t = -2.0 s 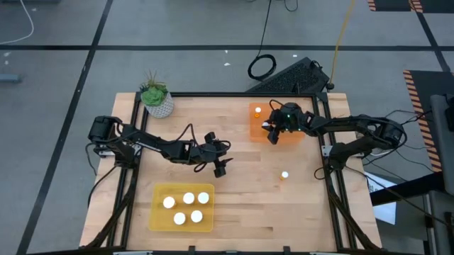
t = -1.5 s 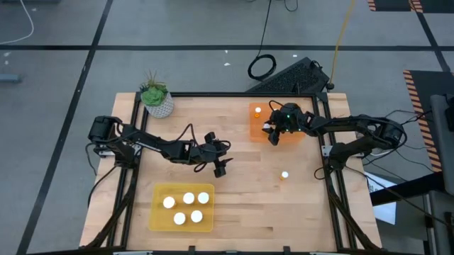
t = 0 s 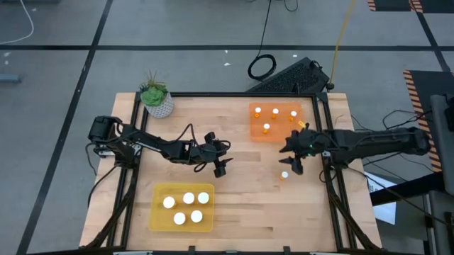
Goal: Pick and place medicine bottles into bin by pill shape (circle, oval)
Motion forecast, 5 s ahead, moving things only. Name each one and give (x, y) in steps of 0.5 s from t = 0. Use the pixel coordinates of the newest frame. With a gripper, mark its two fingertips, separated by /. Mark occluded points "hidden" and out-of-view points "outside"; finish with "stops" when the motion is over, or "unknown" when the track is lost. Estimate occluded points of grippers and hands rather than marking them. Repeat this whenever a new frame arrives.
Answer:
small amber pill bottle: (284, 176) (284, 176) (283, 177) (285, 179) (285, 182) (285, 183) (285, 183) (282, 177) (278, 156) (281, 139) (286, 124)
robot's right gripper: (279, 160)/(279, 152) (283, 172)/(282, 164) (284, 181)/(283, 173) (283, 180)/(281, 171) (285, 182)/(283, 174) (286, 186)/(284, 177) (285, 185)/(284, 180) (283, 181)/(282, 176) (275, 161)/(275, 156) (278, 134)/(279, 130) (282, 123)/(285, 119)

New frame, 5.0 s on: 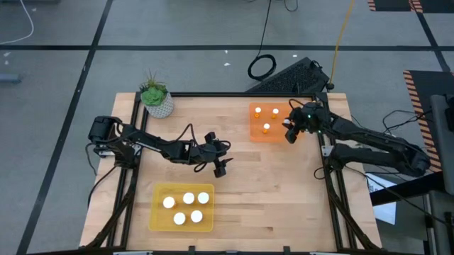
robot's left gripper: (230, 147)/(233, 158) (230, 147)/(234, 158) (230, 147)/(234, 158) (230, 147)/(234, 158) (230, 145)/(234, 156) (225, 133)/(229, 145) (221, 143)/(222, 145) (217, 150)/(217, 151) (202, 148)/(202, 148) (191, 151)/(191, 152) (187, 152)/(187, 153)
robot's right gripper: (282, 123)/(285, 119) (279, 124)/(282, 120) (279, 127)/(281, 124) (279, 129)/(282, 124) (277, 126)/(282, 120) (281, 134)/(283, 128) (284, 137)/(284, 136) (278, 148)/(278, 148) (279, 153)/(279, 153) stops

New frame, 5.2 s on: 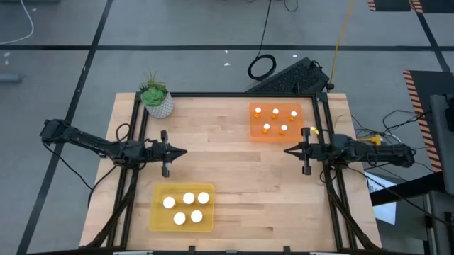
robot's left gripper: (187, 152)/(187, 152) (187, 152)/(187, 153) (185, 153)/(185, 153) (181, 155)/(181, 155) (178, 155)/(178, 155) (178, 152)/(178, 152) stops

